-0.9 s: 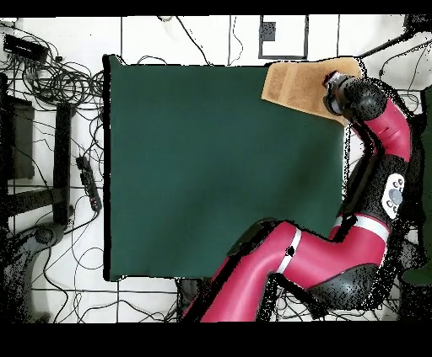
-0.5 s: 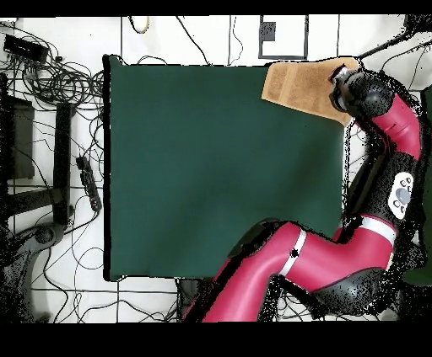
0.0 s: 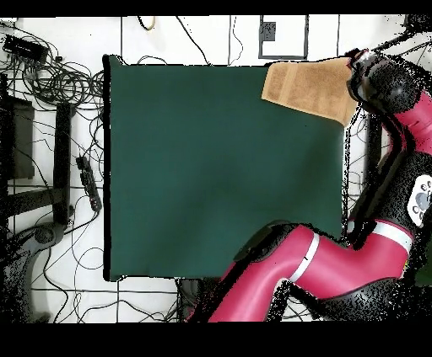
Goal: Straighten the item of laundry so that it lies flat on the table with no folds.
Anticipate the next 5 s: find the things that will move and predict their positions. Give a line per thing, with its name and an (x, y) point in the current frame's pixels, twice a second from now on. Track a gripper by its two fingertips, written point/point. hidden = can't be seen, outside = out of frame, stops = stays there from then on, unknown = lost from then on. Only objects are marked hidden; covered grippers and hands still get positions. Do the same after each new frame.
gripper: (361, 55)/(370, 65) (359, 61)/(367, 71) (355, 64)/(363, 74) (359, 61)/(367, 71) (356, 57)/(363, 68) (361, 65)/(368, 76) (363, 82)/(371, 92) (366, 79)/(374, 90) (366, 78)/(374, 88) (367, 72)/(375, 82) (367, 70)/(374, 80)

